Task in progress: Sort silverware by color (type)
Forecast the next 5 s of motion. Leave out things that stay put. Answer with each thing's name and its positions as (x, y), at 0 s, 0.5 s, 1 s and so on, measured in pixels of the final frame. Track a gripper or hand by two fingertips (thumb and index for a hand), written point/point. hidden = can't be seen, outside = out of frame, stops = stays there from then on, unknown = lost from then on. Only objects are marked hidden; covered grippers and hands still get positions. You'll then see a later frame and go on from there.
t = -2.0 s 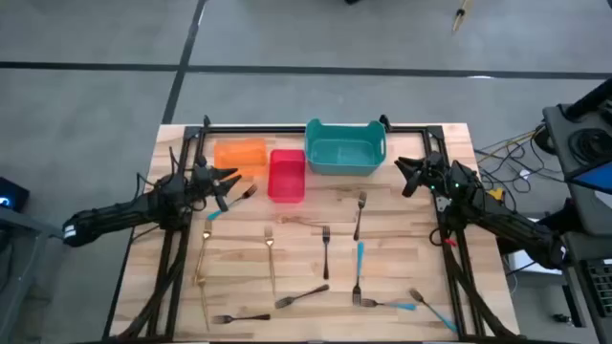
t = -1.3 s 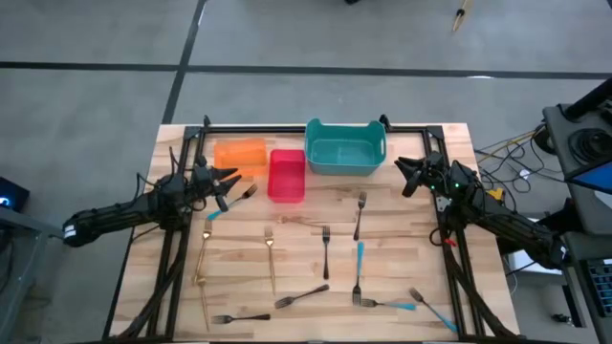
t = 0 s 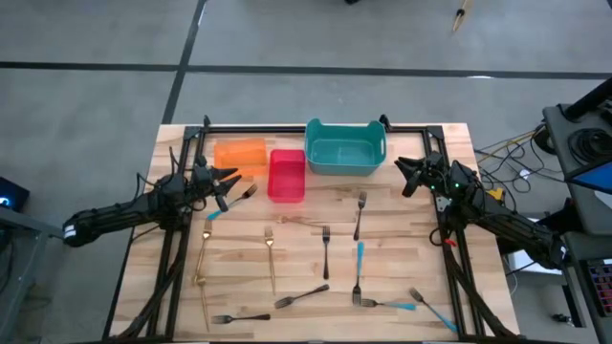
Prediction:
robot's left gripper: (238, 170)/(241, 175) (238, 170)/(241, 175) (238, 170)/(241, 175) (238, 170)/(241, 175) (238, 170)/(241, 175) (238, 170)/(241, 175) (233, 168)/(234, 174) (224, 176)/(222, 183) (222, 177)/(219, 182) (229, 166)/(226, 171) (215, 152)/(216, 158)
robot's right gripper: (393, 164)/(395, 161) (393, 164)/(395, 161) (393, 164)/(395, 161) (393, 164)/(395, 161) (393, 164)/(395, 161) (393, 164)/(395, 161) (389, 161)/(389, 159) (379, 164)/(379, 161) (363, 172)/(364, 170) (362, 190)/(365, 189) (372, 213)/(376, 212)

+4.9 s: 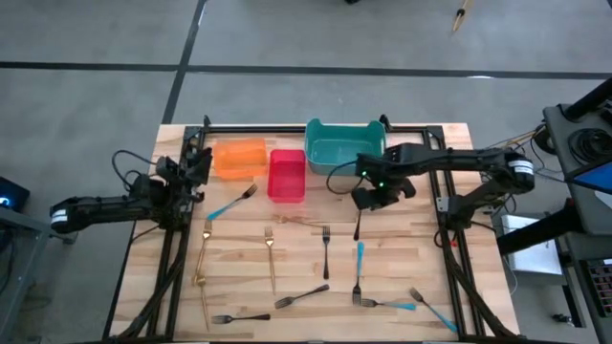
dark metal fork: (360, 215) (360, 215) (360, 215) (360, 215) (361, 215) (361, 216) (341, 178) (331, 145) (337, 131) (345, 137) (344, 142)
robot's left gripper: (212, 150)/(212, 155) (206, 152)/(207, 158) (200, 150)/(202, 157) (200, 150)/(202, 157) (200, 150)/(202, 157) (200, 150)/(202, 157) (204, 150)/(206, 156) (207, 147)/(209, 152) (216, 149)/(219, 155) (190, 132)/(195, 136) (192, 134)/(196, 138)
robot's right gripper: (372, 210)/(376, 209) (366, 218)/(375, 216) (353, 212)/(364, 208) (356, 214)/(366, 212) (361, 213)/(363, 213) (357, 211)/(358, 211) (332, 181)/(333, 181) (315, 132)/(315, 131) (339, 129)/(339, 129) (340, 137)/(340, 137) (338, 143)/(338, 143)

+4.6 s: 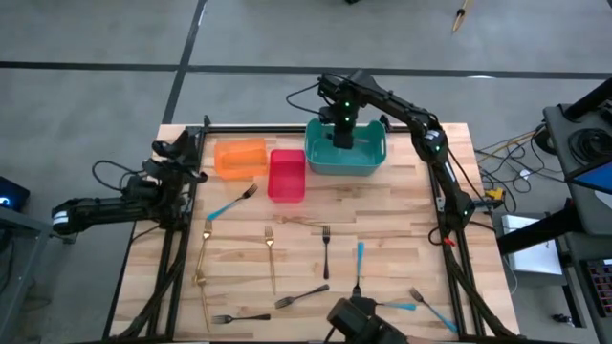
dark metal fork: (346, 139) (344, 142) (341, 146) (340, 152) stops
hand on the right: outside outside (377, 341)/(381, 332) (375, 341)/(379, 331) (374, 341)/(376, 328) (372, 341)/(372, 326) (371, 340)/(369, 324) (368, 341)/(374, 329) outside outside outside
robot's left gripper: (189, 132)/(193, 136) (192, 133)/(196, 138) (188, 133)/(194, 137) (188, 133)/(194, 137) (188, 133)/(194, 137) (191, 133)/(197, 138) (192, 134)/(198, 138) (211, 135)/(217, 140) (229, 156)/(234, 161) (233, 200)/(235, 205) (236, 201)/(239, 207)
robot's right gripper: (339, 139)/(339, 138) (336, 142)/(336, 142) (334, 147)/(334, 146) (335, 152)/(335, 152) (335, 151)/(335, 151) (335, 151)/(335, 151) (335, 152)/(335, 149) (335, 138)/(337, 133) (328, 145)/(329, 140) (331, 166)/(331, 162) (335, 167)/(335, 164)

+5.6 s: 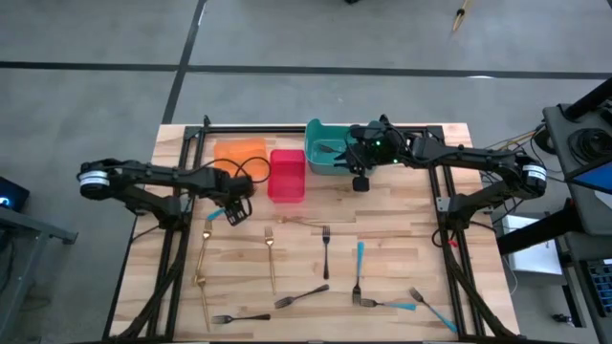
blue-handled fork: (233, 202) (233, 202) (234, 206) (231, 202) (234, 186) (226, 156) (224, 152) (231, 152) stops
robot's left gripper: (231, 198)/(236, 207) (231, 201)/(235, 210) (235, 207)/(235, 208) (230, 204)/(230, 204) (237, 186)/(237, 186) (228, 151)/(228, 151) (226, 153)/(226, 153) (232, 153)/(232, 153) stops

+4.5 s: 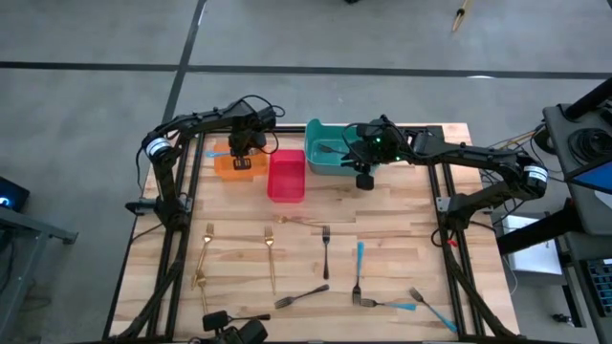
robot's left gripper: (235, 153)/(235, 154) (235, 153)/(235, 154) (234, 154)/(234, 154) (234, 153)/(235, 155) (235, 151)/(237, 154) (269, 176)/(270, 180) (256, 238)/(257, 241) (245, 269)/(246, 271) (219, 259)/(222, 261) (210, 251)/(212, 253) (204, 247)/(206, 249)
robot's right gripper: (341, 164)/(341, 160) (341, 163)/(341, 160) (341, 163)/(341, 160) (341, 163)/(341, 160) (339, 168)/(339, 165) (328, 201)/(328, 198) (339, 222)/(339, 219) (338, 221)/(338, 218) (337, 216)/(337, 213) (330, 214)/(329, 210) (329, 213)/(329, 210)

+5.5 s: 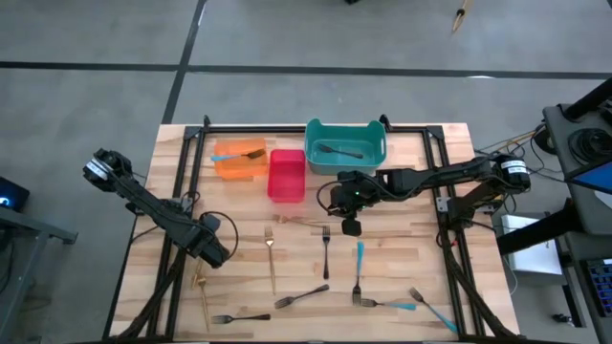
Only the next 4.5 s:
gold fork: (203, 253) (203, 253) (203, 253) (203, 253) (203, 253) (203, 253) (203, 252) (206, 248) (210, 243) (229, 225)
robot's left gripper: (202, 245)/(204, 247) (202, 243)/(206, 246) (203, 242)/(208, 244) (205, 241)/(210, 243) (203, 244)/(208, 246) (206, 244)/(208, 245) (209, 241)/(210, 241) (210, 238)/(210, 238) (212, 237)/(212, 237) (238, 213)/(238, 213)

